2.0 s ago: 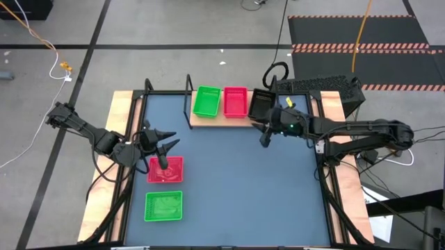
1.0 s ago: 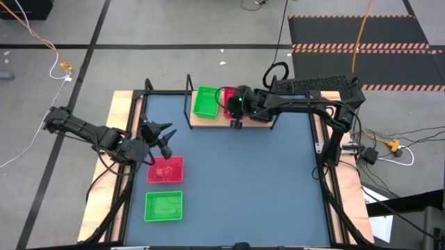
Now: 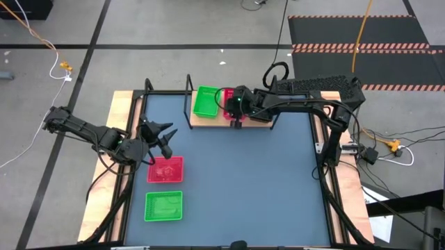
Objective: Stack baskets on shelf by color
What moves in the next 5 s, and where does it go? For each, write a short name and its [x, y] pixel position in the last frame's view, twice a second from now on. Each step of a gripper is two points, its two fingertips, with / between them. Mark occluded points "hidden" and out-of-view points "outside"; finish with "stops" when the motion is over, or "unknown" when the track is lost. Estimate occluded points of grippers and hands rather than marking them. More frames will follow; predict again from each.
pink plastic basket: [165, 169] [165, 169] [165, 169] [165, 169] [167, 169] [172, 167] [188, 156] [213, 115] [228, 91] [233, 90] [235, 97]
robot's left gripper: [173, 124]/[178, 129] [173, 123]/[178, 129] [173, 122]/[177, 127] [174, 122]/[178, 128] [173, 124]/[177, 130] [174, 126]/[179, 131] [176, 129]/[180, 135] [178, 133]/[181, 139] stops
robot's right gripper: [225, 111]/[225, 107] [221, 107]/[222, 104] [200, 142]/[199, 137] [191, 165]/[189, 163] [185, 170]/[178, 166] [185, 169]/[181, 167] [196, 171]/[196, 171] [217, 130]/[217, 130] [226, 110]/[226, 110] [232, 109]/[232, 109] [235, 115]/[235, 115]

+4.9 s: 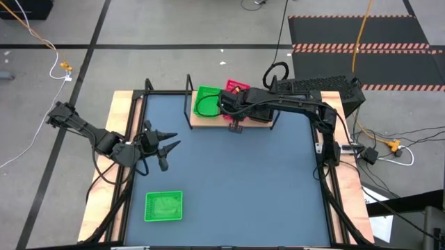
robot's left gripper: [178, 134]/[181, 141] [178, 134]/[181, 141] [178, 134]/[181, 141] [175, 136]/[178, 143] [165, 133]/[169, 138] [165, 145]/[168, 150] [191, 182]/[190, 184] [176, 205]/[175, 206] [160, 206]/[160, 206] [156, 201]/[154, 206] [151, 202]/[144, 209]
robot's right gripper: [234, 114]/[234, 113] [236, 116]/[236, 116] [233, 115]/[234, 109] [230, 132]/[232, 127] [191, 176]/[190, 171] [194, 174]/[193, 170] [237, 183]/[237, 182] [253, 189]/[253, 189] [249, 180]/[249, 180] [247, 176]/[247, 176] [247, 175]/[247, 175]

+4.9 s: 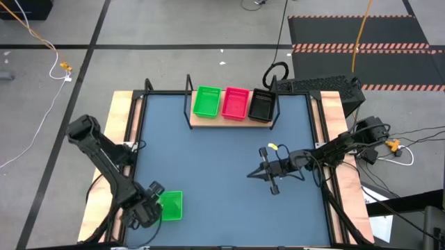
green plastic basket: [163, 206] [158, 205] [178, 164] [198, 124] [213, 89] [211, 92] [210, 97] [210, 97] [209, 97] [207, 97] [204, 98]
robot's left gripper: [151, 204]/[144, 212] [144, 204]/[137, 209] [162, 202]/[162, 203] [204, 147]/[204, 147] [211, 105]/[211, 105] [208, 108]/[208, 109] [202, 107]/[202, 112] [204, 108]/[204, 113] [207, 108]/[207, 108] [202, 108]/[202, 108] [201, 110]/[201, 111]

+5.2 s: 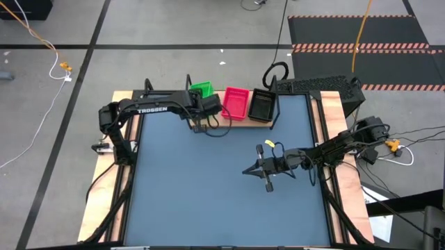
robot's left gripper: [201, 110]/[201, 111] [200, 109]/[200, 110] [197, 107]/[197, 108] [197, 105]/[198, 107] [200, 100]/[204, 108] [207, 103]/[209, 109] [204, 107]/[206, 113] [199, 105]/[200, 108] [195, 103]/[197, 112] [198, 109]/[198, 110] [198, 105]/[198, 105]

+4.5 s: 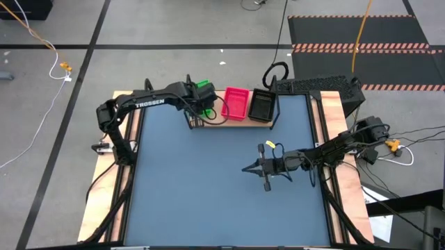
robot's left gripper: [198, 109]/[198, 110] [198, 105]/[198, 105] [195, 111]/[195, 111] [205, 109]/[205, 115] [204, 105]/[206, 113] [205, 123]/[206, 127] [190, 134]/[191, 138] [183, 132]/[183, 136] [178, 129]/[179, 133] [173, 130]/[174, 134] [170, 131]/[171, 135]
robot's right gripper: [242, 169]/[242, 169] [241, 166]/[241, 166] [241, 163]/[241, 163] [241, 163]/[241, 163] [242, 164]/[242, 164] [261, 161]/[261, 161] [273, 158]/[273, 158] [278, 157]/[278, 157] [277, 158]/[277, 158] [274, 155]/[274, 155] [274, 155]/[274, 155]

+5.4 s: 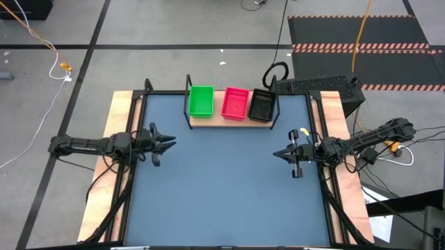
robot's right gripper: [274, 155]/[274, 155] [273, 149]/[273, 149] [273, 146]/[273, 146] [272, 148]/[272, 148] [271, 149]/[271, 149] [277, 142]/[277, 142] [279, 156]/[279, 156] stops

